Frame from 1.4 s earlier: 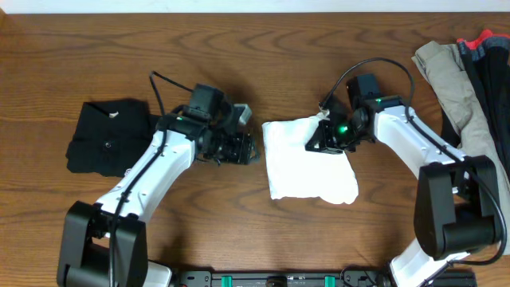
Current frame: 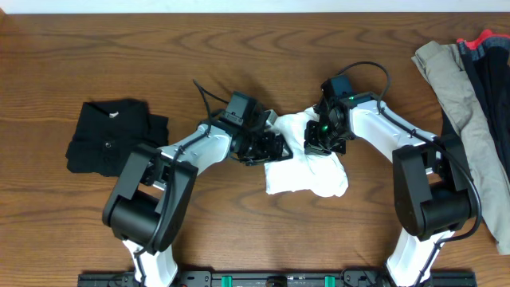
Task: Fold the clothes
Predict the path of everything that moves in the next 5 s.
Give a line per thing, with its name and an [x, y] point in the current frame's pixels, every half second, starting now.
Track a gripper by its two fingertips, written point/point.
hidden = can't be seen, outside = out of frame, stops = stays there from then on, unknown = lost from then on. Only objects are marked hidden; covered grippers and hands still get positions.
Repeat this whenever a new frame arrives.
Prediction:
white folded garment: [304, 154] [247, 139] [190, 125] [132, 110] [116, 133] [110, 140] stops
robot's left gripper: [275, 159]/[293, 156] [278, 163]/[280, 163] [223, 128]/[225, 128] [123, 121]/[124, 120] [100, 142]/[101, 141] [69, 176]/[89, 144] [58, 133]/[58, 132] [98, 150]/[100, 147] [100, 119]/[116, 114] [120, 196]/[154, 201] [109, 226]/[165, 234]
robot's right gripper: [306, 153]/[306, 153] [311, 163]/[311, 163] [343, 142]/[343, 142] [344, 147]/[344, 147] [345, 148]/[345, 148] [346, 153]/[346, 153] [347, 149]/[347, 149] [347, 150]/[347, 150] [354, 120]/[354, 120] [372, 168]/[419, 151] [382, 214]/[432, 198]

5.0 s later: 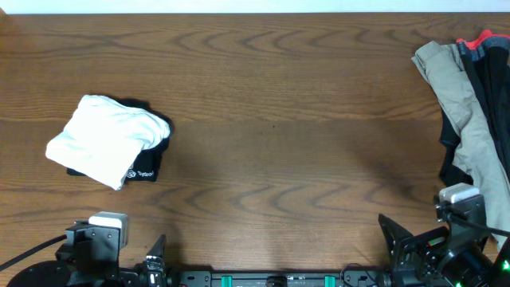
robot's left gripper: [109, 226]/[165, 234] [109, 226]/[165, 234] [110, 226]/[165, 234] [110, 226]/[165, 234] [110, 226]/[165, 234] [110, 226]/[165, 234] [98, 189]/[157, 194] [140, 171]/[184, 177] [154, 176]/[194, 182] [160, 175]/[199, 182] [160, 175]/[199, 182]
robot's right gripper: [382, 214]/[432, 198] [381, 215]/[432, 199] [382, 175]/[433, 165] [359, 188]/[400, 182] [356, 186]/[396, 178] stops

